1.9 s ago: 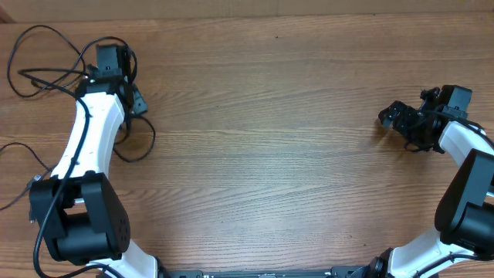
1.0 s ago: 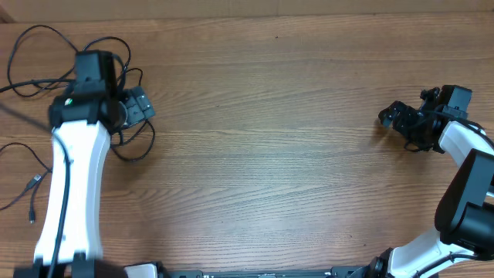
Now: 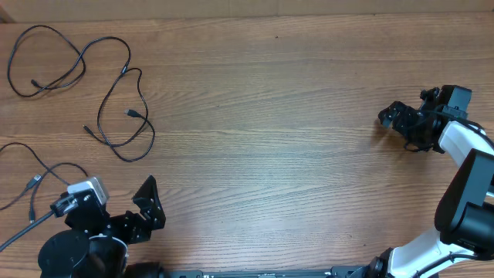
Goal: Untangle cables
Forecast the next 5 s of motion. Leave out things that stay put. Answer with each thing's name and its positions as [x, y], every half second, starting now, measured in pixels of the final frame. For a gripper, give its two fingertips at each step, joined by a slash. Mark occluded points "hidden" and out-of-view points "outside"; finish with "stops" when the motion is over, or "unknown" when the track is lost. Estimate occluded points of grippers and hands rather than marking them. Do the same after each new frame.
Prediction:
robot's left gripper: [106, 189]/[151, 177] [116, 207]/[159, 195] [118, 222]/[161, 212] [121, 222]/[164, 217] [125, 181]/[169, 182] [133, 162]/[176, 163] [136, 160]/[179, 163] [138, 162]/[180, 165] [138, 162]/[178, 163] stops

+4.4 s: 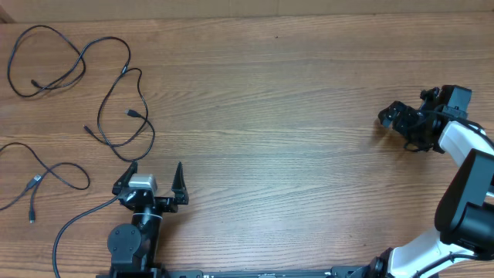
robot's right gripper: [381, 116]/[407, 133] [381, 116]/[407, 133] [381, 116]/[407, 133] [381, 116]/[407, 133] [400, 120]/[425, 140] [400, 93]/[431, 109] [342, 89]/[383, 81] [350, 141]/[392, 128] [366, 150]/[409, 147] [363, 154]/[402, 154] [354, 157]/[395, 152]

